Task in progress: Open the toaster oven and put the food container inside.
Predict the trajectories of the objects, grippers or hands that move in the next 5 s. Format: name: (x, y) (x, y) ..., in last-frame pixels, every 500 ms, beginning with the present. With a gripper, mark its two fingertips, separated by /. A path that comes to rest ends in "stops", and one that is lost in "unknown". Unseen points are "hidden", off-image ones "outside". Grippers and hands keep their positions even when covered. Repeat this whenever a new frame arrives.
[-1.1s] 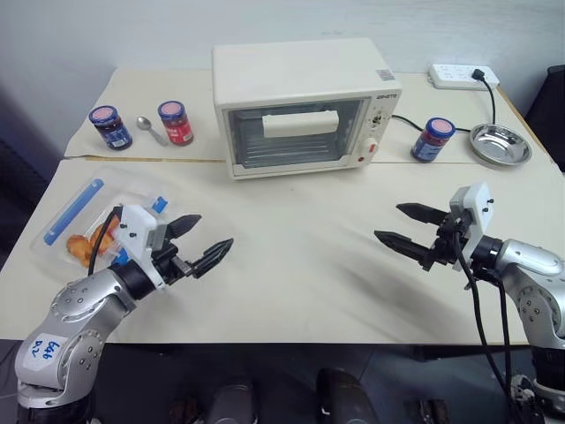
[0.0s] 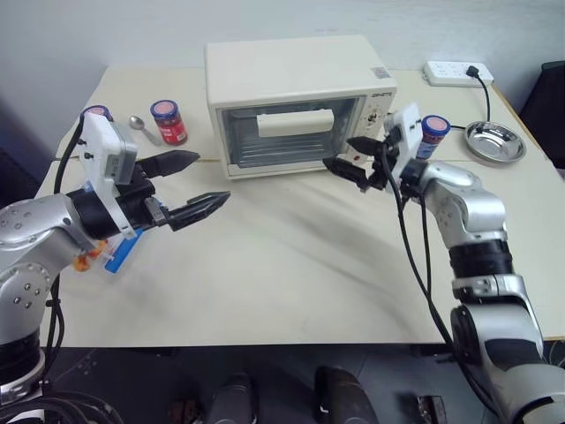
glass toaster oven door: (286, 134) (282, 145) (287, 167) (292, 180) (297, 194) (298, 201) stops
clear food container with blue clips: (92, 222) (85, 225) (85, 225) (90, 223) (95, 220) (96, 220) (101, 217) (105, 216) (131, 209) (241, 183) (301, 185)
left gripper: (200, 155)/(230, 193) (184, 130)/(212, 161) (205, 108)/(218, 123) (237, 153)/(241, 162) (245, 190)/(250, 199) (189, 177)/(202, 188) (82, 227)/(80, 235) (80, 248)/(89, 256) (99, 237)/(109, 246) (191, 188)/(189, 213) (256, 178)/(255, 189)
right gripper: (347, 140)/(322, 161) (329, 143)/(307, 167) (324, 169)/(302, 197) (355, 189)/(334, 219) (383, 200)/(364, 234) (363, 169)/(350, 206) (346, 164)/(338, 204) (348, 168)/(338, 206) (364, 174)/(351, 209) (382, 183)/(366, 216) (405, 195)/(383, 226)

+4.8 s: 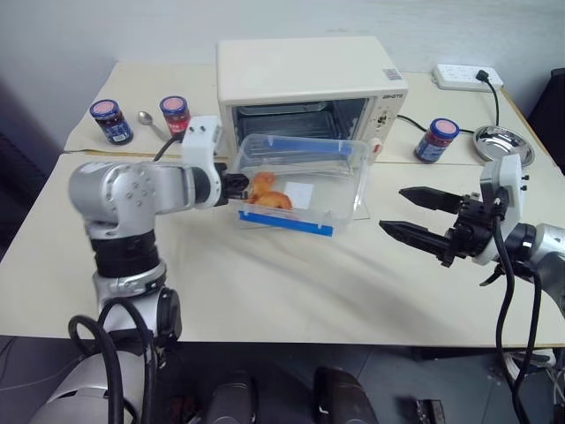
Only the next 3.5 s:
glass toaster oven door: (301, 201) (301, 201) (301, 201) (300, 201) (294, 201) (293, 201) (293, 197) (292, 178)
clear food container with blue clips: (300, 183) (303, 188) (302, 187) (295, 174) (285, 139) (280, 131) stops
left gripper: (249, 179)/(247, 194) (259, 173)/(260, 180) (247, 172)/(255, 177) (267, 204)/(270, 208) (264, 152)/(267, 155) (239, 157)/(245, 168) (205, 167)/(222, 207) (199, 161)/(218, 200)
right gripper: (398, 191)/(379, 223) (404, 206)/(383, 234) (365, 231)/(357, 248) (331, 217)/(329, 220) (323, 162)/(320, 165) (342, 204)/(339, 207) (349, 228)/(346, 231) (350, 173)/(348, 177)

